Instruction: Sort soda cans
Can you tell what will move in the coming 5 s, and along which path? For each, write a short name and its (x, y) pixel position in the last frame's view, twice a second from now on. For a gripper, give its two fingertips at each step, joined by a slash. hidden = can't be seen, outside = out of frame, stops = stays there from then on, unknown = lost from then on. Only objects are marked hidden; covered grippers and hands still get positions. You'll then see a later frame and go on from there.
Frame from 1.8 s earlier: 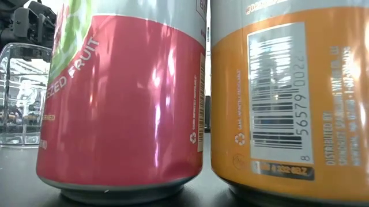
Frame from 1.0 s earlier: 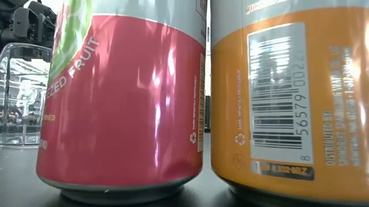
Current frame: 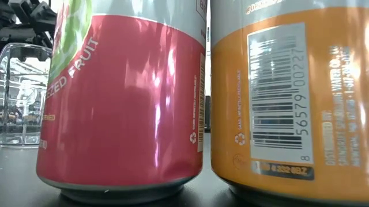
clear plastic bin: (40, 96) (40, 96) (40, 96) (40, 96) (40, 96) (40, 96) (41, 99) (43, 102) (61, 93) hidden hidden
gripper: (22, 60)/(43, 60) (22, 60)/(43, 60) (23, 60)/(44, 61) (49, 49)/(66, 49) outside (61, 63)/(81, 60) (51, 62)/(79, 60) (39, 60)/(76, 60) outside outside outside

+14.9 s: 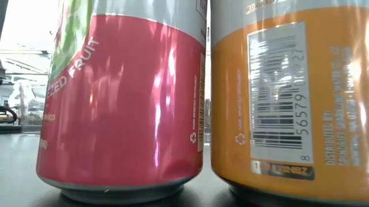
clear plastic bin: (58, 102) (40, 99) (50, 101) (61, 103) (64, 104) stops

